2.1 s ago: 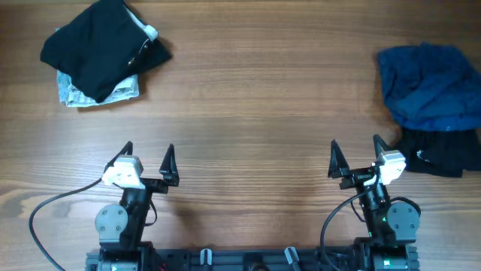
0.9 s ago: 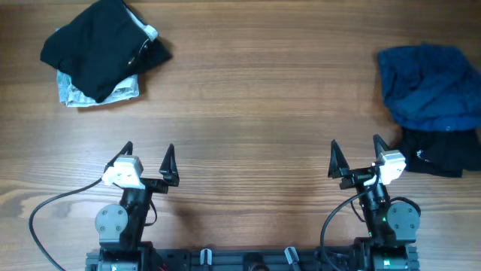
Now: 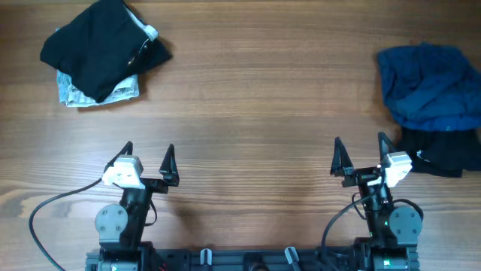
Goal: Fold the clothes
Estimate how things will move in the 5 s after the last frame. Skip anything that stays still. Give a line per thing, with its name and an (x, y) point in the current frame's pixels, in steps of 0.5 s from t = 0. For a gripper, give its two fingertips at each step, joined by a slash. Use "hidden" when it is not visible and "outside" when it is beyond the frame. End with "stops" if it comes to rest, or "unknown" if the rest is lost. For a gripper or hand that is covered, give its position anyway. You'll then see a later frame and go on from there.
dark blue shorts: (430, 83) (430, 83) (430, 83) (430, 83) (430, 83) (430, 83) (431, 81) (389, 76) (310, 79) (292, 85) (271, 79)
robot's right gripper: (340, 138)/(379, 133) (361, 139)/(391, 127) (416, 37)/(464, 56) (414, 53)/(443, 72) (374, 69)/(413, 67) (389, 82)/(422, 72) (421, 69)/(426, 68) (369, 43)/(370, 43) (217, 89)/(244, 77) (297, 67)/(323, 71) (284, 74)/(284, 74)

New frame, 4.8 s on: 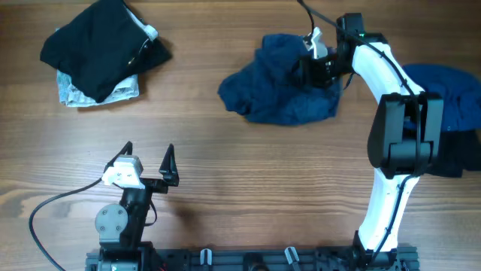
dark blue shorts: (284, 85) (251, 69) (242, 99) (237, 111) (233, 111) (230, 111) (288, 105) (346, 99) (240, 131) stops
robot's left gripper: (131, 143)/(170, 146) (131, 143)/(170, 146) (131, 143)/(170, 146) (131, 143)/(170, 146) (131, 143)/(170, 146) (131, 143)/(170, 146) (131, 143)/(170, 146) (131, 143)/(170, 146) (131, 143)/(170, 146) (131, 143)/(170, 146) (157, 134)/(188, 149)
robot's right gripper: (285, 79)/(291, 81) (243, 71)/(244, 71) (285, 54)/(315, 59) (292, 86)/(312, 99) (286, 90)/(305, 105) (283, 84)/(283, 84) outside outside (182, 80)/(210, 79) (311, 47)/(347, 62) (309, 68)/(344, 81)

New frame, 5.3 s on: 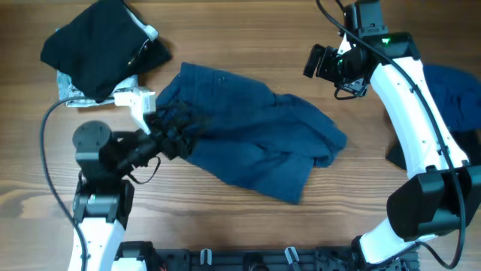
dark blue shorts: (240, 131) (240, 131) (237, 131) (220, 133) (215, 133) (212, 135) (195, 144) (194, 146) (192, 148) stops
robot's left gripper: (185, 105)/(208, 118) (179, 138)/(191, 112) (183, 119)/(183, 118) (158, 102)/(158, 102) (155, 105)/(155, 104) (155, 104)/(155, 104) (131, 106)/(131, 105) (122, 113)/(125, 105) (110, 116)/(111, 115) stops
robot's right gripper: (307, 70)/(341, 84) (307, 71)/(341, 85) (307, 74)/(342, 88) (311, 96)/(347, 113) (294, 130)/(323, 146) (298, 133)/(298, 133) (252, 176)/(252, 176) (198, 201)/(221, 206) (230, 178)/(234, 179) (248, 174)/(248, 174) (247, 177)/(247, 177)

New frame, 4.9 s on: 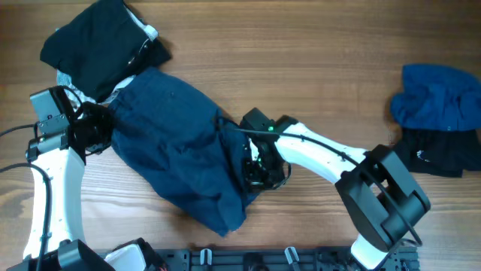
dark blue shorts: (189, 149) (192, 147) (212, 136) (257, 123) (281, 121) (283, 121) (285, 119) (284, 119) (271, 121) (257, 124) (255, 125)
robot's left gripper: (111, 119)/(111, 118) (111, 120)/(111, 119) (124, 120)/(124, 118) (216, 124)/(217, 123) (200, 148)/(226, 126) (218, 159)/(240, 143) (229, 148)/(234, 145) (227, 143)/(227, 143) (212, 119)/(213, 119) (184, 141)/(188, 137) (177, 144)/(187, 137)
robot's right gripper: (250, 192)/(250, 192) (242, 184)/(242, 183) (266, 149)/(266, 149) (347, 106)/(347, 106) (346, 99)/(382, 115) (345, 123)/(379, 145) (341, 118)/(363, 147) (354, 132)/(358, 139) (367, 116)/(367, 116) (369, 135)/(370, 136) (358, 109)/(364, 115)

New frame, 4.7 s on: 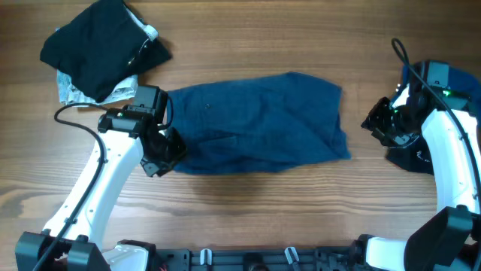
dark blue shorts: (255, 125) (255, 125) (256, 125) (257, 125) (256, 129) (249, 137) (238, 145) (235, 147) (234, 146) stops
robot's left gripper: (174, 164)/(184, 157) (188, 121)/(188, 121) (182, 116)/(182, 115) (165, 100)/(165, 100) (211, 146)/(211, 146) (183, 179)/(183, 179) (181, 143)/(182, 142) (198, 148)/(198, 148) (157, 140)/(157, 140) (193, 139)/(193, 139) (212, 175)/(212, 175)
robot's right gripper: (363, 125)/(373, 133) (317, 106)/(317, 106) (312, 119)/(312, 119) (355, 104)/(355, 104) (319, 132)/(320, 132) (331, 133)/(332, 133) (283, 112)/(284, 112) (270, 133)/(270, 133) (301, 123)/(301, 123) (274, 122)/(274, 122) (261, 161)/(261, 161)

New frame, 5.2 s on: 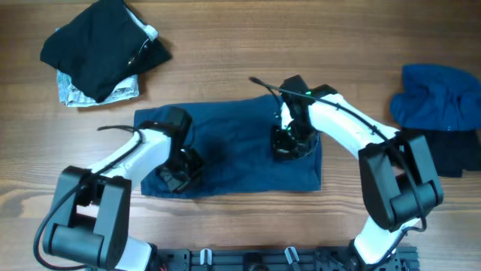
dark blue shorts: (229, 148) (222, 156) (222, 156) (231, 155) (256, 146) (256, 149) (251, 155) (247, 160) (247, 160) (242, 151) (229, 129)
robot's left gripper: (199, 184)/(199, 183) (186, 191)/(186, 191) (186, 191)/(186, 191) (171, 214)/(171, 214) (173, 157)/(173, 157) (196, 190)/(196, 190) (180, 196)/(181, 195) (156, 188)/(186, 166) (146, 190)/(172, 164) (160, 182)/(176, 165) (153, 132)/(154, 132)
robot's right gripper: (273, 159)/(274, 159) (275, 160)/(275, 160) (252, 187)/(252, 187) (291, 167)/(291, 167) (337, 130)/(337, 130) (311, 118)/(312, 118) (316, 118)/(318, 118) (305, 128)/(326, 133) stops

